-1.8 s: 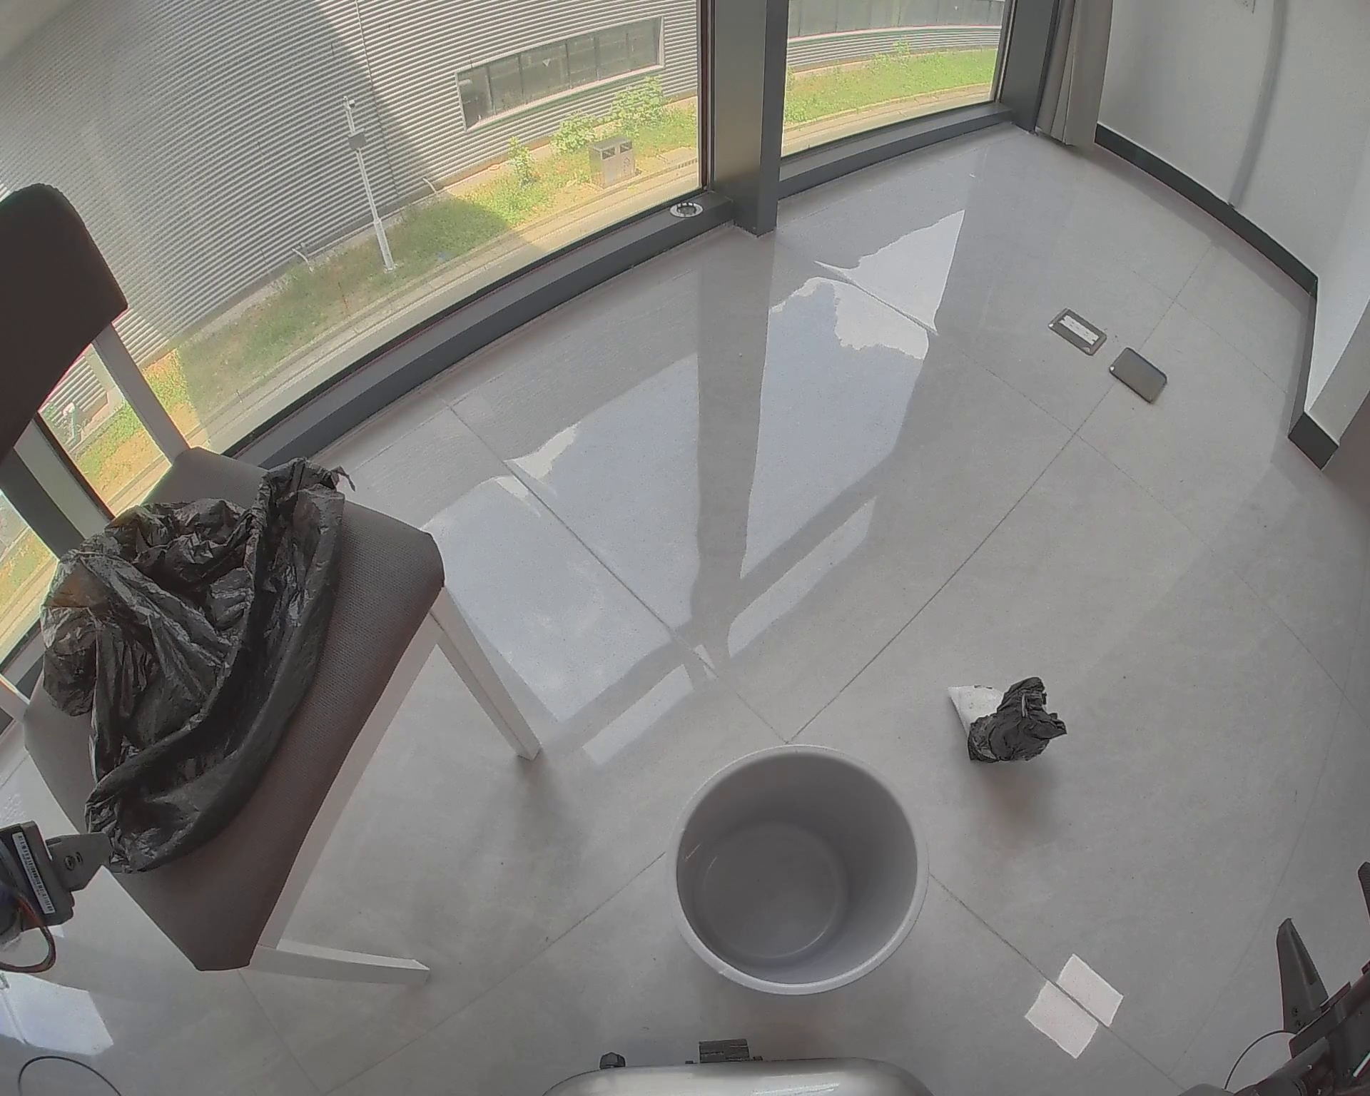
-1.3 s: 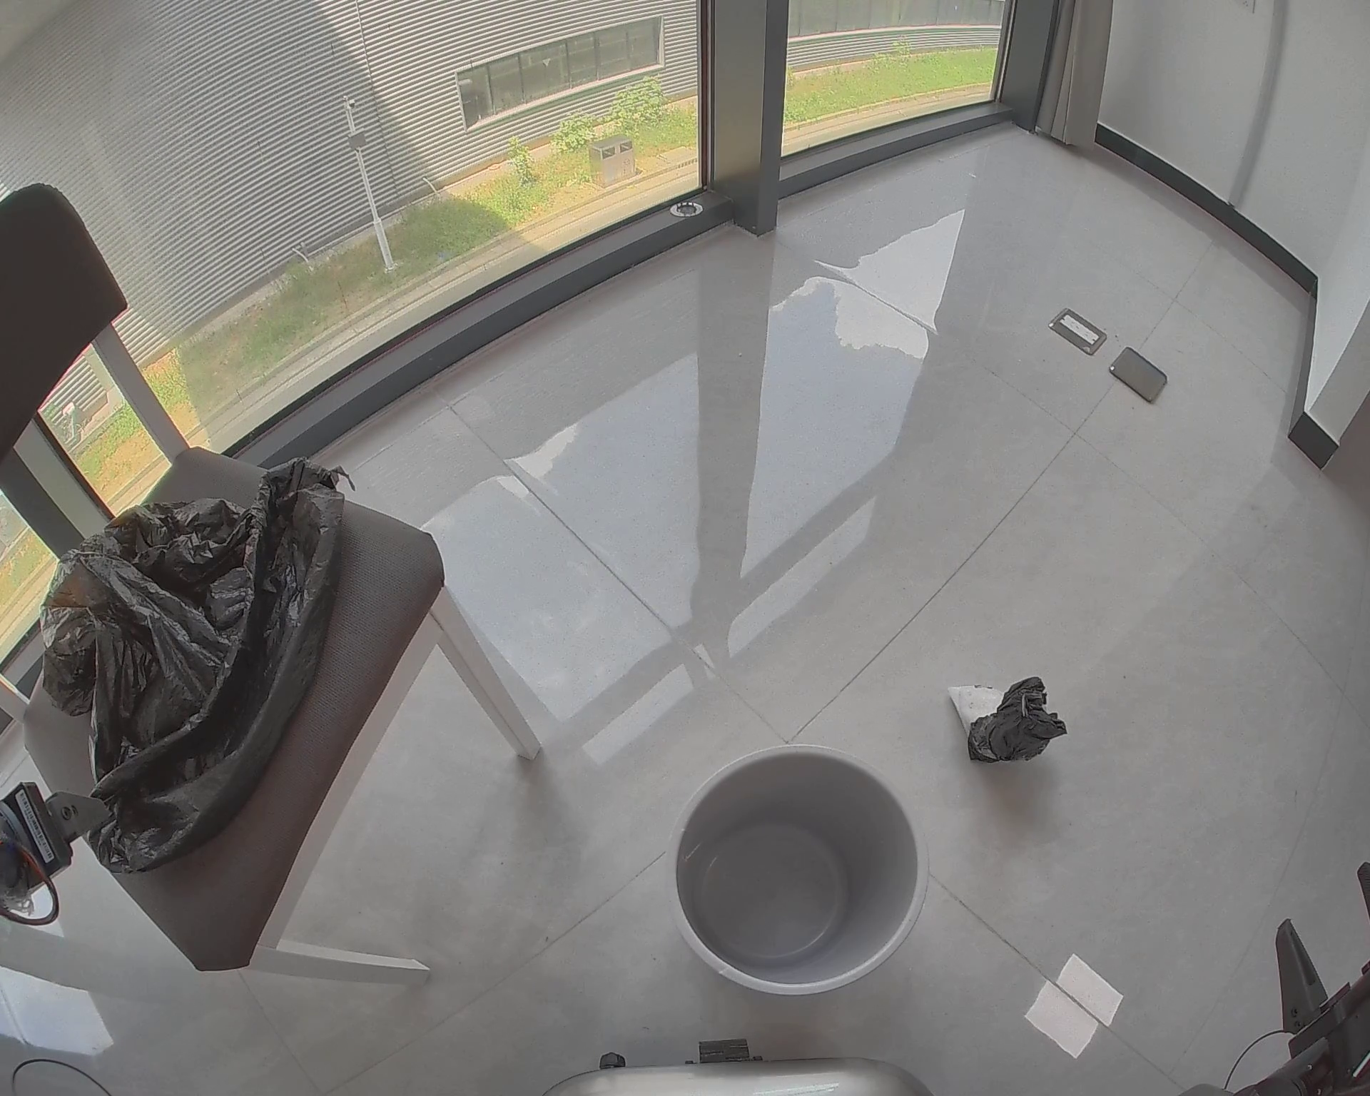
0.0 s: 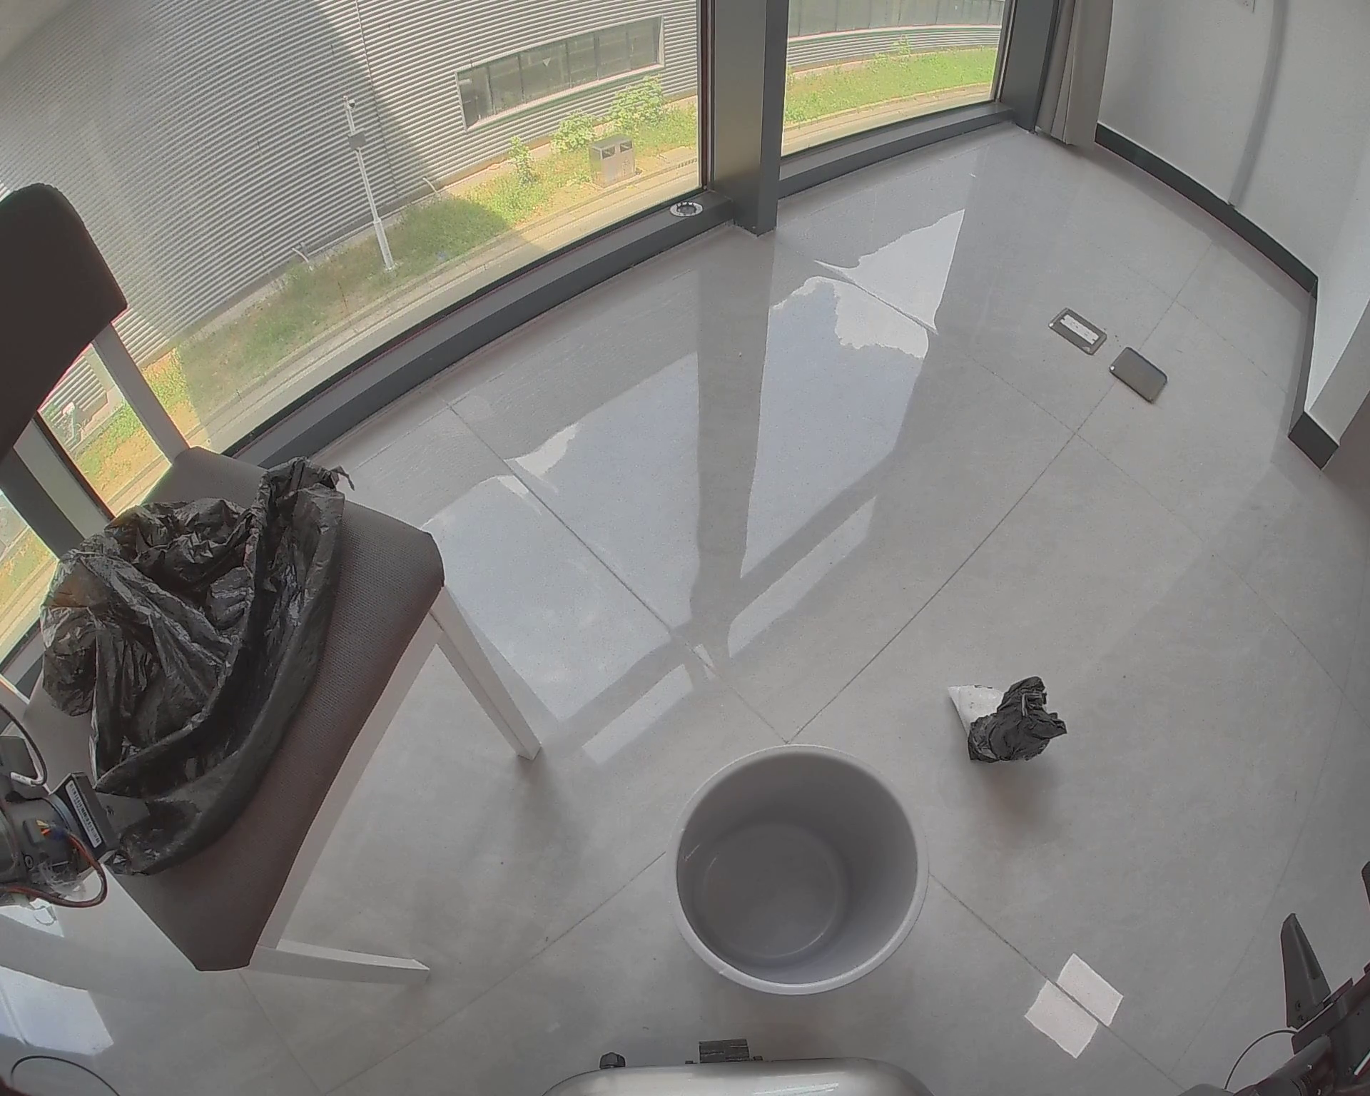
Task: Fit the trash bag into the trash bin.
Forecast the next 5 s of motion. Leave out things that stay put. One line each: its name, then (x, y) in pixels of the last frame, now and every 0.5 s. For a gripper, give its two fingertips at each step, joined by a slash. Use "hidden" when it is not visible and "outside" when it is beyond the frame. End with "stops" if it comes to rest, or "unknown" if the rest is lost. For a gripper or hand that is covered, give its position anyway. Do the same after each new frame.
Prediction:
black trash bag: (188, 653) (205, 616) (221, 579) (267, 553) (334, 504) (452, 443) (628, 487) (655, 589) (671, 519) (670, 390) (642, 355)
robot's left gripper: (110, 845)/(143, 817) (115, 806)/(117, 804) (103, 712)/(106, 711) (81, 462)/(84, 463) (123, 377)/(127, 378) (293, 136)/(298, 135) (546, 250)/(554, 252) (635, 413)/(643, 417) (583, 410)/(592, 414) (603, 111)/(614, 109) (540, 24)/(550, 20)
robot's right gripper: (1295, 909)/(1367, 865) (1295, 910)/(1366, 865) (1283, 922)/(1361, 865) (1282, 921)/(1356, 867) (1363, 850)/outside (1251, 924)/(1309, 829) (1110, 815)/(1176, 743) (856, 777)/(937, 699) (774, 853)/(854, 761) (779, 835)/(860, 744) (878, 694)/(960, 622)

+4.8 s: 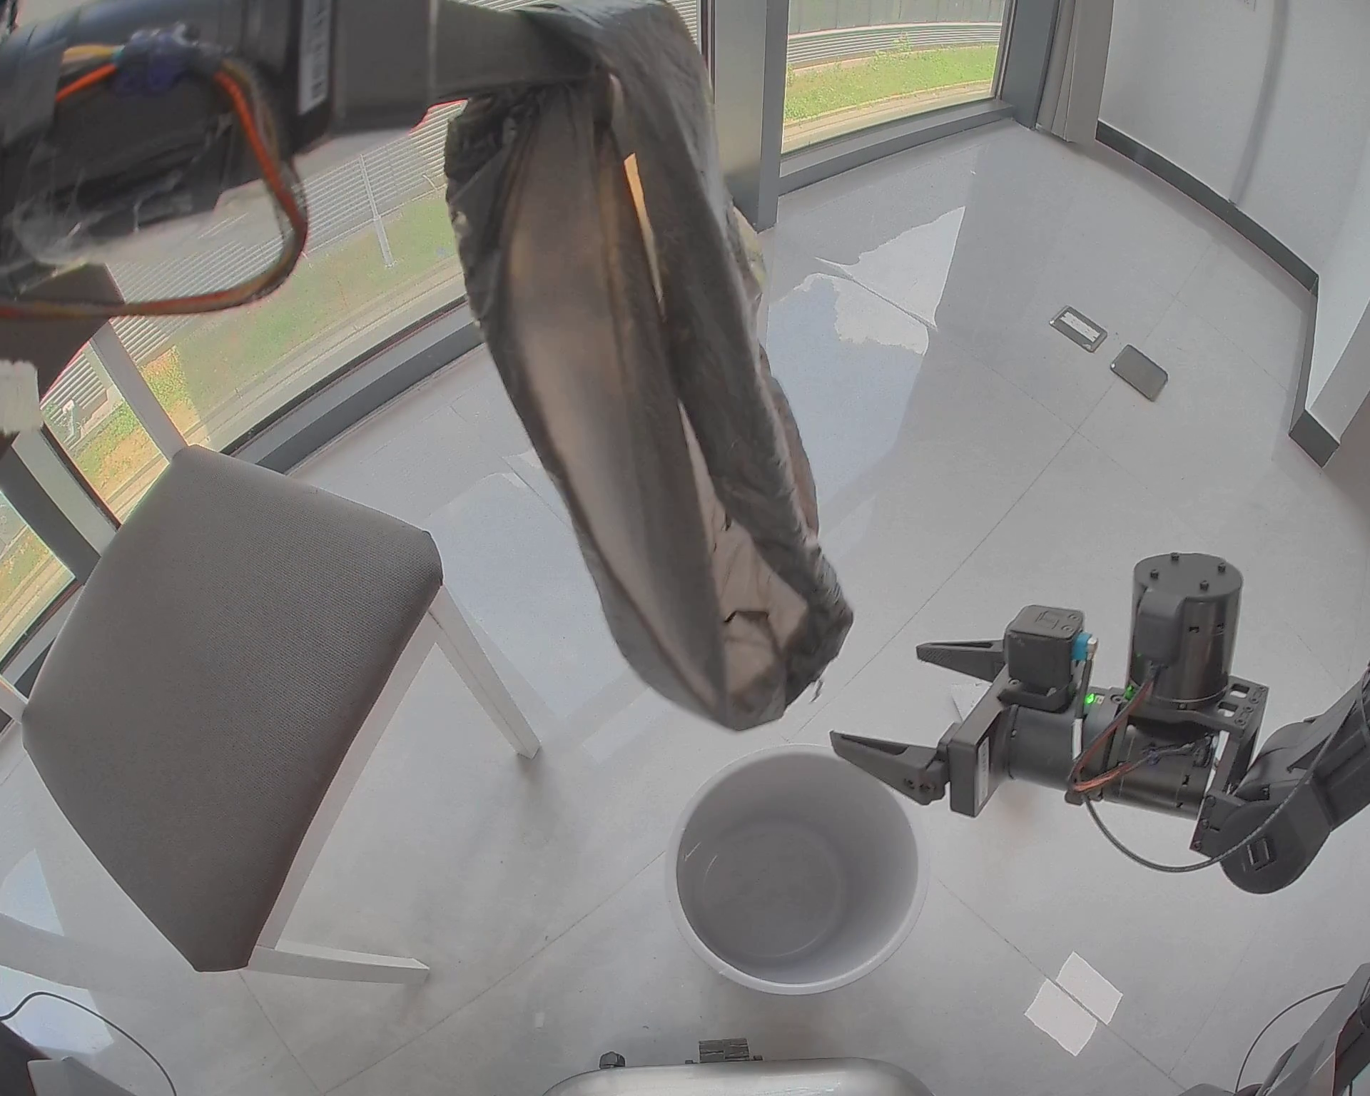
black trash bag: (642, 364) (642, 342) (642, 342) (665, 482) (694, 657) (722, 832) (774, 910) (830, 908) (820, 899) (784, 925) (817, 893)
robot's left gripper: (548, 51)/(558, 48) (543, 1)/outside outside outside (586, 4)/(596, 0) (570, 707)/(578, 711) (625, 878)/(633, 882) (721, 816)/(727, 818) (674, 831)/(680, 833) (609, 879)/(614, 881) (675, 817)/(681, 818)
robot's right gripper: (844, 721)/(928, 644) (867, 685)/(952, 610) (843, 628)/(930, 561) (773, 568)/(846, 520) (820, 630)/(823, 628) (906, 879)/(909, 875) (948, 980)/(951, 976) (960, 943)/(963, 940) (971, 878)/(974, 876) (957, 921)/(961, 918) (977, 874)/(980, 872)

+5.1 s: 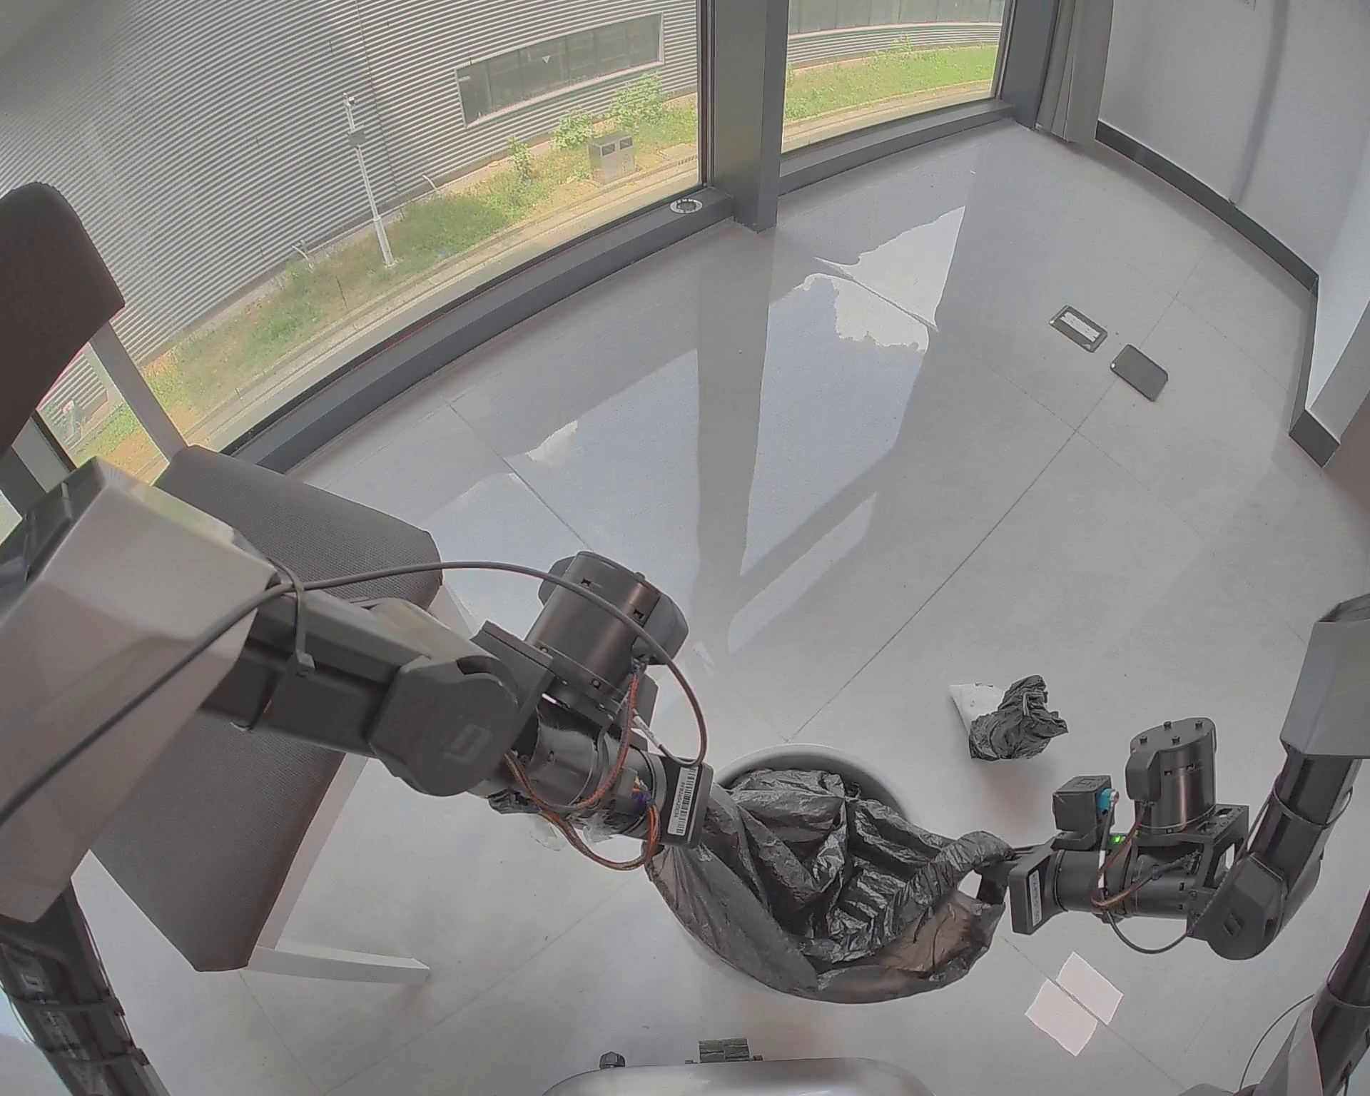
black trash bag: (824, 886) (775, 895) (826, 852) (819, 861) (812, 870) (805, 880) (800, 884) stops
robot's left gripper: (673, 818)/(678, 819) (596, 867)/(601, 868) (666, 777)/(671, 777) (655, 811)/(660, 812) (661, 824)/(666, 825) (653, 847)/(658, 848) (596, 824)/(698, 846) (580, 803)/(701, 827) (566, 757)/(695, 789) (559, 719)/(692, 747) (555, 695)/(690, 721)
robot's right gripper: (980, 856)/(984, 854) (949, 836)/(952, 834) (996, 823)/(999, 822) (998, 825)/(1001, 824) (977, 836)/(981, 834) (957, 822)/(1031, 782) (917, 826)/(992, 775) (903, 841)/(970, 759) (912, 865)/(961, 766) (899, 886)/(941, 788) (893, 854)/(937, 762)

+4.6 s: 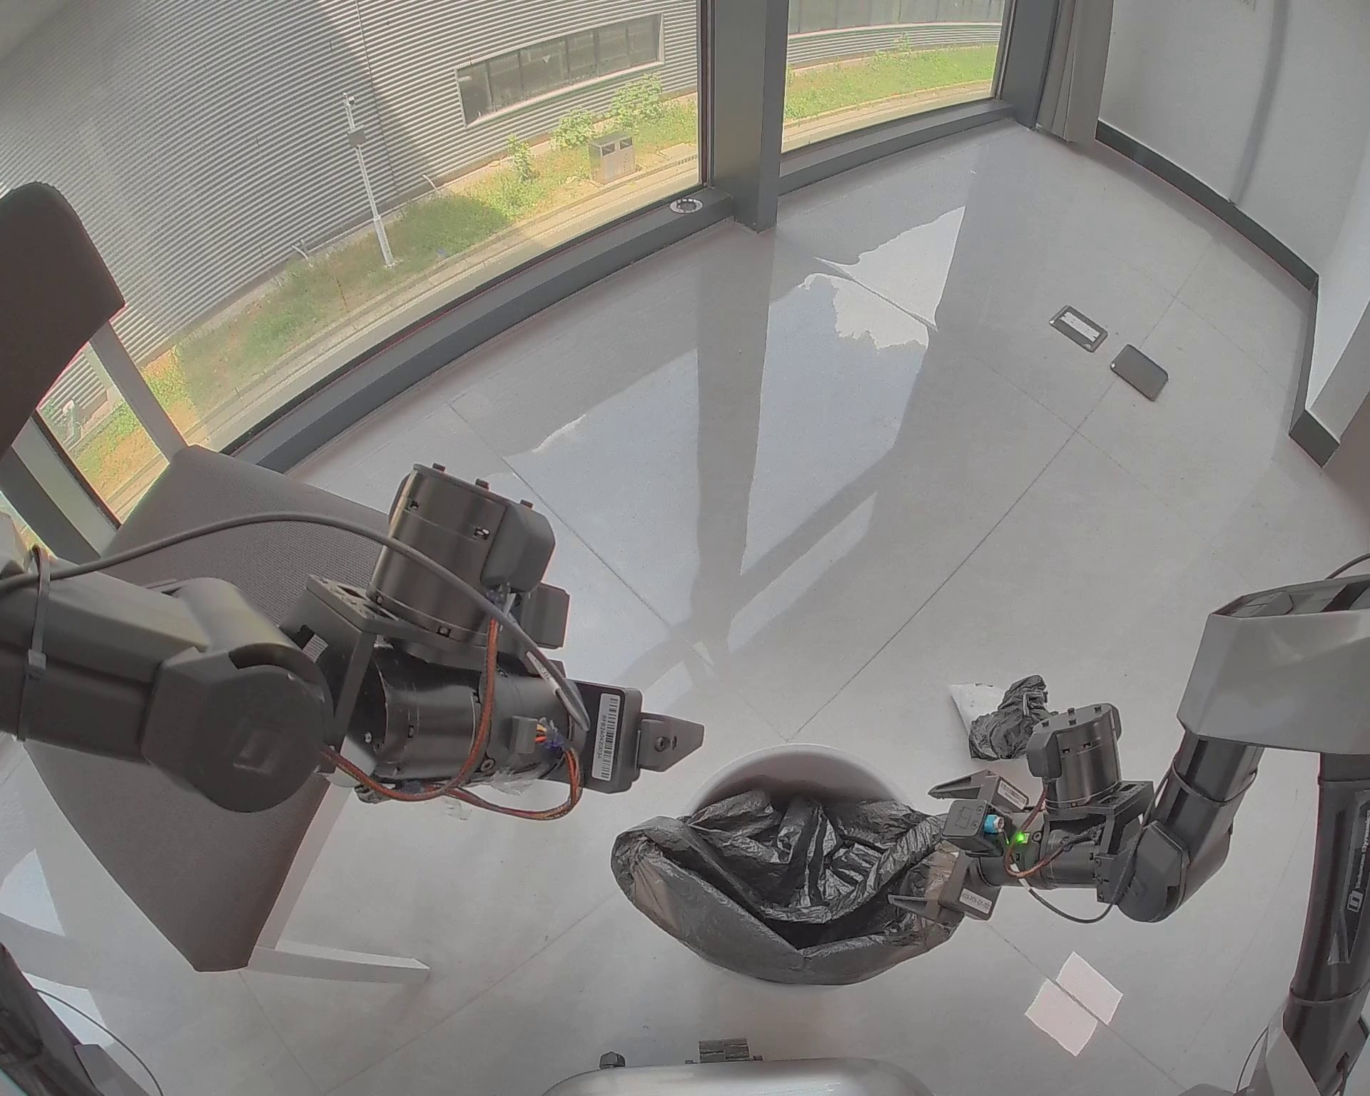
black trash bag: (788, 886) (790, 882) (793, 877) (796, 862) (800, 839) (801, 819) stops
robot's left gripper: (557, 715)/(691, 743) (556, 692)/(692, 717) (550, 699)/(685, 724) (531, 723)/(666, 752) (533, 716)/(668, 745) (535, 721)/(669, 749) (537, 725)/(672, 754) (537, 736)/(668, 785) (598, 706)/(709, 791) (685, 702)/(781, 776) (699, 725)/(784, 801)
robot's right gripper: (898, 884)/(940, 788) (891, 850)/(935, 760) (909, 782)/(911, 777) (897, 732)/(900, 728) (901, 664)/(904, 660) (887, 623)/(890, 619) (859, 639)/(919, 582) (882, 669)/(959, 607) (988, 777)/(1071, 711) (1021, 770)/(1106, 702) (1019, 776)/(1104, 706)

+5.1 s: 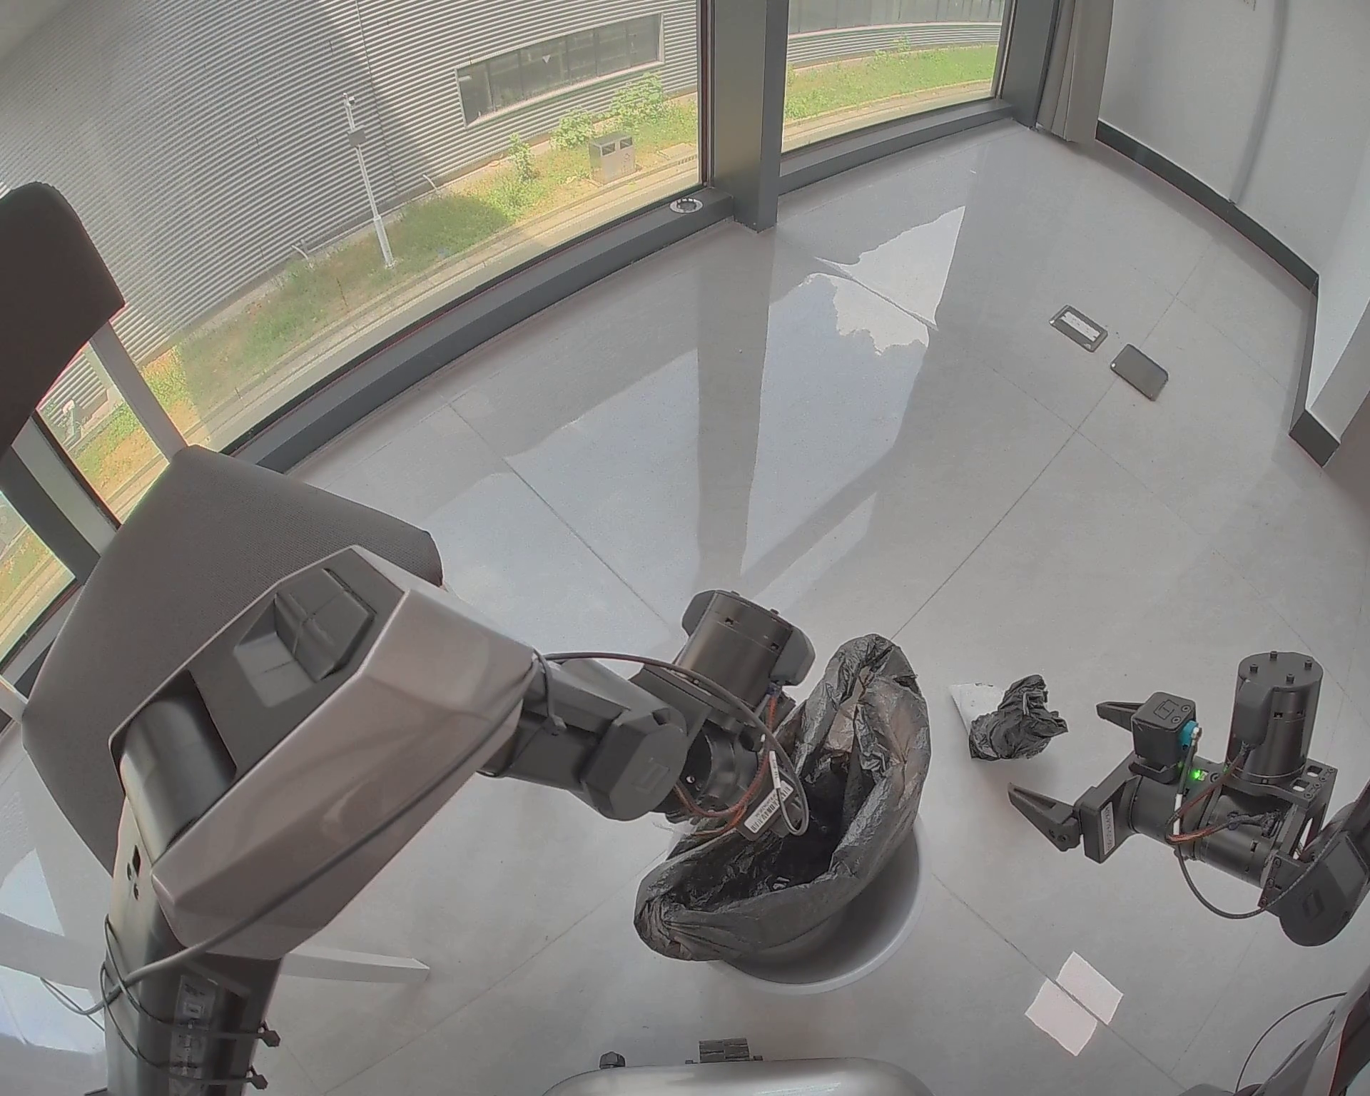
black trash bag: (796, 820) (796, 820) (794, 816) (786, 804) (764, 793) (760, 820) (762, 824) (762, 825) (764, 831) (777, 852) (796, 867)
robot's left gripper: (711, 729)/(795, 806) (728, 744)/(809, 823) (762, 781)/(766, 784) (721, 728)/(725, 731) (705, 707)/(721, 718) (680, 682)/(780, 740) (763, 751)/(867, 810) (777, 773)/(875, 828) (819, 806)/(835, 814) (866, 885)/(871, 887) (909, 937)/(913, 940)
robot's right gripper: (1019, 776)/(1105, 706) (1021, 776)/(1106, 706) (1023, 773)/(1109, 703) (1025, 785)/(1110, 713) (1021, 794)/(1105, 720) (1000, 813)/(1083, 734) (998, 830)/(1080, 750) (1000, 826)/(1083, 746) (1005, 813)/(1088, 735) (1007, 807)/(1091, 730) (1008, 799)/(1091, 722)

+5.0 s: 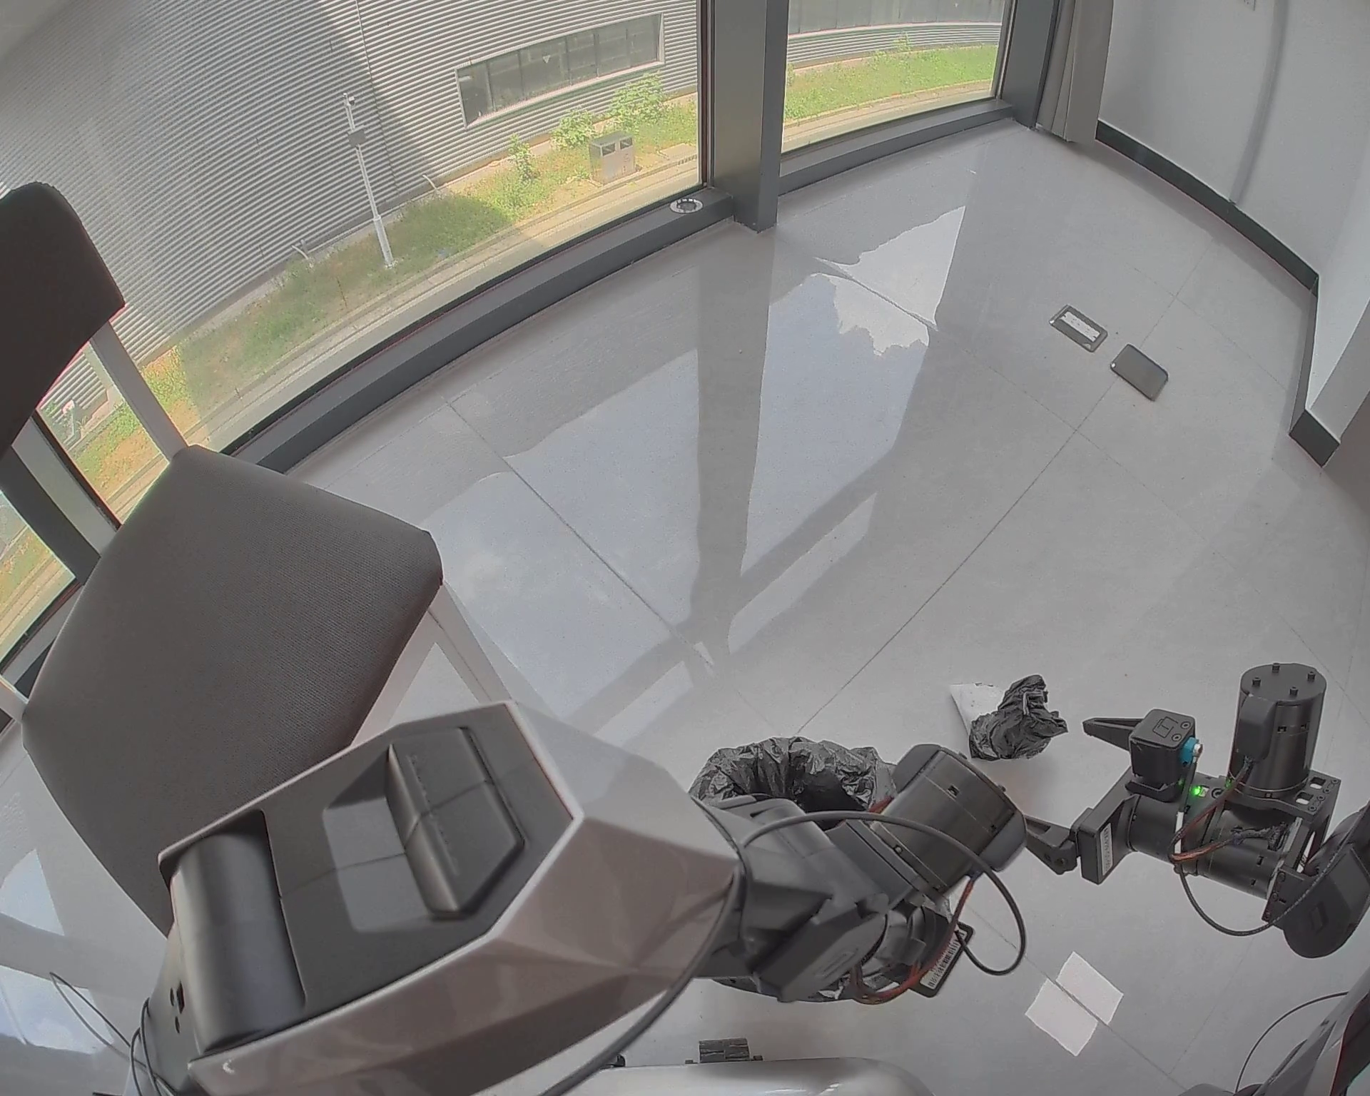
crumpled black and white trash: (1008, 719) (1008, 719) (1008, 719) (1008, 719) (1008, 719) (1008, 719) (1007, 719) (1005, 719) (1002, 720) (1000, 712) (1005, 664)
robot's left gripper: (909, 937)/(913, 940) (945, 999)/(950, 1001) (935, 979)/(941, 981) (871, 947)/(986, 995) (747, 807)/(874, 866) (673, 616)/(815, 653) (630, 571)/(778, 596) (611, 573)/(762, 596) (605, 582)/(756, 606) (604, 600)/(753, 627) (597, 633)/(743, 664)
robot's right gripper: (1008, 799)/(1091, 722) (1011, 795)/(1094, 718) (1011, 794)/(1094, 718) (1011, 793)/(1093, 717) (1040, 744)/(1119, 687) (1063, 718)/(1133, 678) (1026, 725)/(1091, 692) (1043, 708)/(1049, 705) (1048, 704)/(1051, 703) (1055, 678)/(1058, 676) (1069, 632)/(1072, 630)

